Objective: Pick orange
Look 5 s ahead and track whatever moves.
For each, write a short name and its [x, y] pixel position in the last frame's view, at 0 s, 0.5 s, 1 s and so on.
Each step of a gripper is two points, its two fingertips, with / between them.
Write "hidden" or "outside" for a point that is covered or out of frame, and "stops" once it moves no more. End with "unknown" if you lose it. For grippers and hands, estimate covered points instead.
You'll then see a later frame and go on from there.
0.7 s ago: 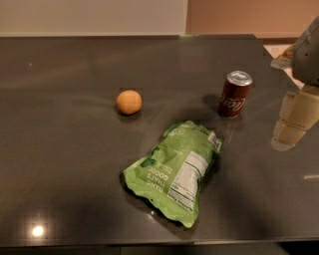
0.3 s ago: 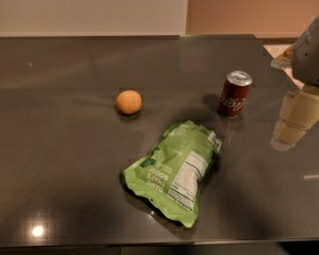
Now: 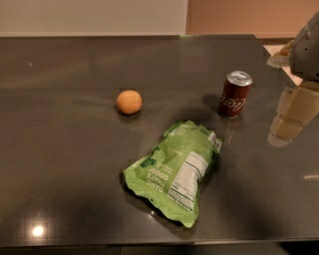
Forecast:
orange fruit: [129, 102] [129, 102] [129, 102] [129, 102] [129, 102] [129, 102] [129, 102] [128, 104] [127, 108] [130, 103] [137, 91]
robot gripper: [277, 143]/[269, 63] [239, 125]/[233, 54] [208, 119]/[204, 56] [179, 120]/[180, 63] [150, 121]/[156, 70] [137, 124]/[145, 74] [125, 128]/[134, 79] [121, 127]/[128, 86] [123, 120]/[127, 100] [125, 114]/[129, 96] [133, 103]/[137, 84]

